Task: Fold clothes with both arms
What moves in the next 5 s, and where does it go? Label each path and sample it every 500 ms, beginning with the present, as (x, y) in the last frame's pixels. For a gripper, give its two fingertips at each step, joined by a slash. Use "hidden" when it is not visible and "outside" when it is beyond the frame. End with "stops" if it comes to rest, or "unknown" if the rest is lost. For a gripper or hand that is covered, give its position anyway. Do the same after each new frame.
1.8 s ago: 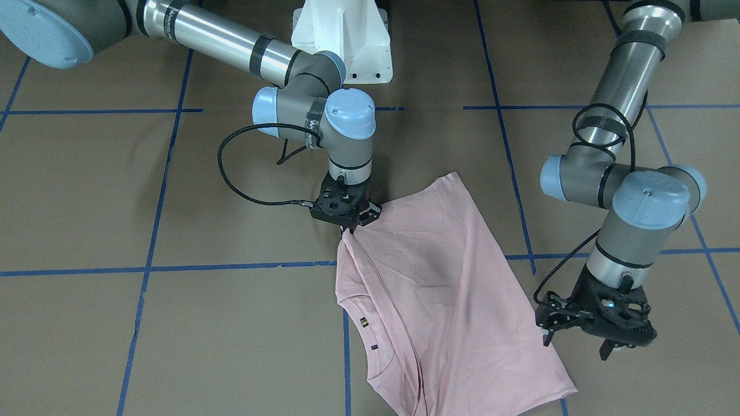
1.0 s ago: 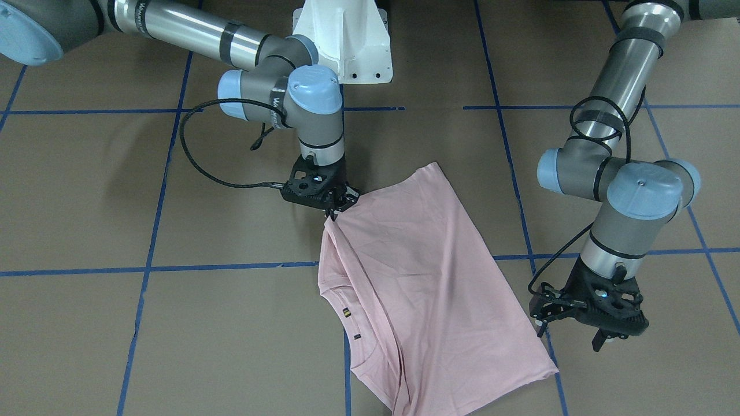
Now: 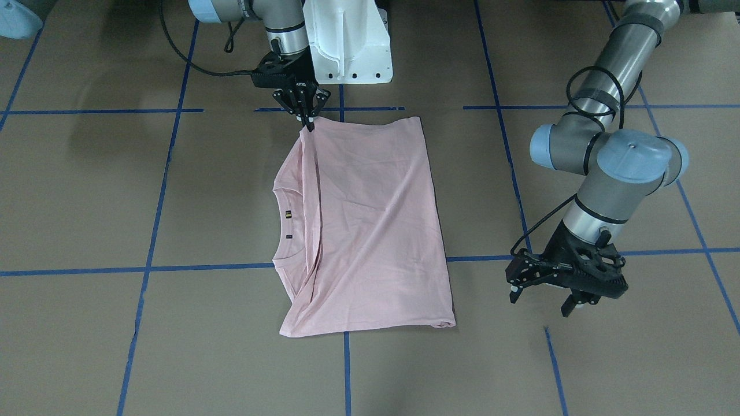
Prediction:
robot's left gripper: (561, 314)/(512, 300) (504, 217)/(466, 205) (461, 147)/(429, 141) (426, 126)/(410, 127) (420, 122)/(405, 123) (427, 119)/(409, 120) stops

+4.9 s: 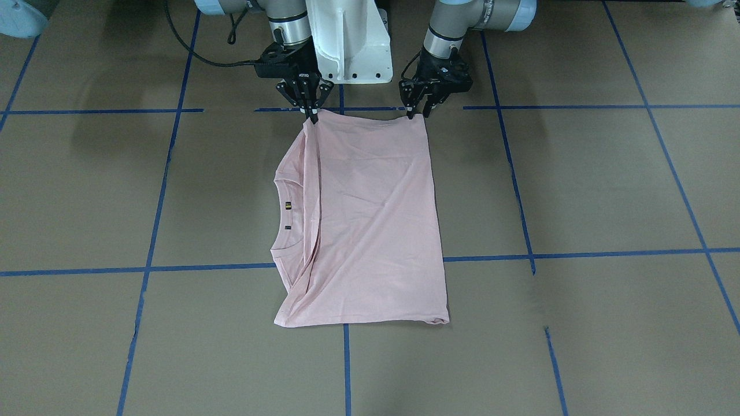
pink T-shirt: (363, 224) (363, 224) (362, 221) (352, 183) (343, 155) (343, 169) (342, 183) (342, 193) (341, 200) (340, 206) (340, 208)
robot's left gripper: (423, 117)/(409, 119) (422, 118)/(410, 119) (416, 118)/(416, 118) (412, 95)/(411, 95) (405, 33)/(405, 33) (405, 65)/(405, 65) (409, 121)/(409, 121) (416, 190)/(414, 190) (468, 260)/(432, 258) (476, 252)/(429, 246) (578, 216)/(524, 200)
robot's right gripper: (315, 123)/(314, 123) (315, 123)/(314, 123) (315, 123)/(313, 123) (307, 104)/(305, 104) (292, 60)/(290, 60) (292, 78)/(290, 78) (292, 121)/(290, 120) (288, 192)/(286, 192) (285, 281)/(260, 276) (277, 285)/(230, 282) (148, 266)/(92, 273)

